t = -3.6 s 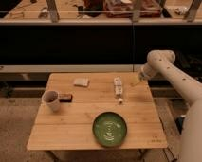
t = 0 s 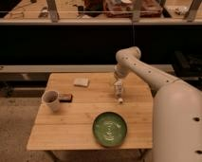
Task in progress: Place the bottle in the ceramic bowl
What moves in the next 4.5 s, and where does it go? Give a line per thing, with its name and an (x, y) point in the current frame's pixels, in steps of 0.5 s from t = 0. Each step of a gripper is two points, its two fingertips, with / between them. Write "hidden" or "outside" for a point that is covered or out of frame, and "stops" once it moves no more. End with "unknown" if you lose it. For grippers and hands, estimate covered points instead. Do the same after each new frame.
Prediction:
clear plastic bottle with white label: (119, 89) (119, 89) (118, 89) (117, 89) (119, 87) (122, 92) (121, 101) (117, 112) (113, 122) (111, 127)
robot's right gripper: (122, 78)/(110, 86) (122, 83)/(110, 88) (124, 86)/(112, 91) (119, 87)/(115, 88) (119, 86)/(116, 87) (122, 93)/(119, 95) (122, 100)/(119, 103) (122, 113)/(115, 120) (119, 116)/(109, 128) (117, 117)/(104, 133)

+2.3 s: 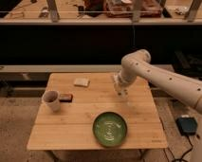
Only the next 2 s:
clear plastic bottle with white label: (121, 89) (122, 98) (119, 107) (115, 119) (111, 126)
robot's right gripper: (121, 89)/(118, 91) (123, 98)/(120, 100) (121, 109)/(117, 112) (121, 115)/(110, 126) (118, 119)/(107, 131)

